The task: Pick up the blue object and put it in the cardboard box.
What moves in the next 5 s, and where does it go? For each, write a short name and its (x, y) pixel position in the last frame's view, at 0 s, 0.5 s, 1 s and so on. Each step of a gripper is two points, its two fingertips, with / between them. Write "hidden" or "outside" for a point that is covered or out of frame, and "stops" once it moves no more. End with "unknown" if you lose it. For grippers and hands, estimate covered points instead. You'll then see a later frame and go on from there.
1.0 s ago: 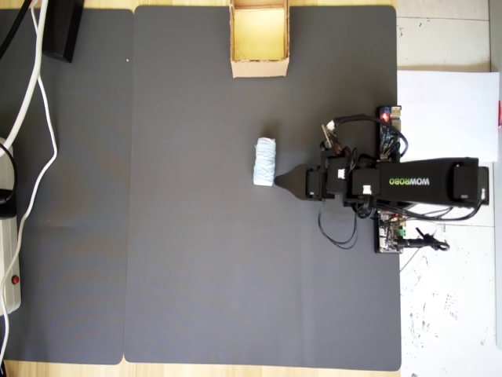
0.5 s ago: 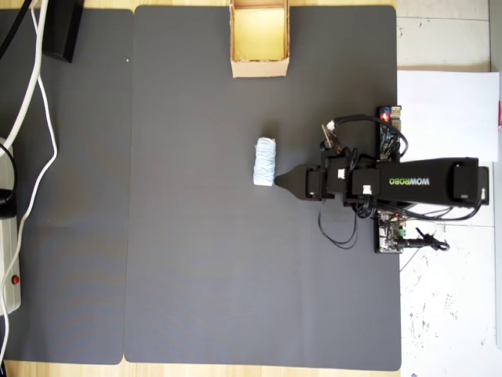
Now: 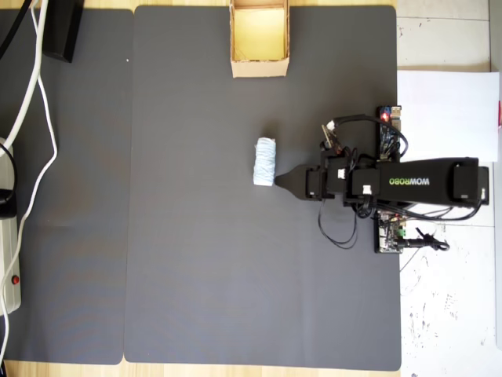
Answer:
light blue spool of string: (265, 162) (265, 162) (265, 162) (265, 162) (265, 162) (264, 161) (261, 161) (259, 161) (270, 153) (272, 111) (262, 42)
black robot gripper: (275, 181)/(277, 181) (275, 181)/(277, 181) (275, 181)/(277, 181) (275, 173)/(277, 174) (266, 161)/(285, 165) (258, 161)/(279, 164) (252, 162)/(271, 164) (249, 163)/(266, 165) (260, 155)/(273, 158) (265, 107)/(275, 114) (256, 30)/(267, 45)

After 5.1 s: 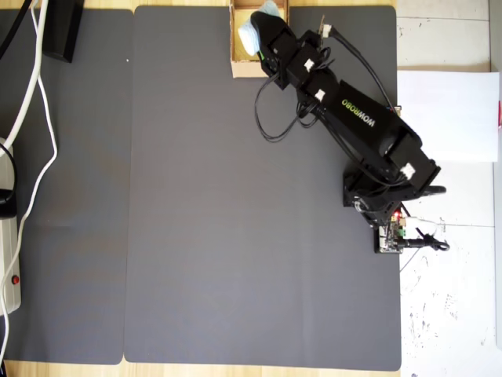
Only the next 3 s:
light blue spool of string: (260, 27) (257, 22) (252, 26) (251, 34) stops
black robot gripper: (253, 14)/(265, 31) (258, 7)/(272, 33) (258, 52)/(274, 74) (255, 133)/(274, 142) (270, 174)/(277, 176) (274, 181)/(277, 182) (275, 181)/(277, 182)

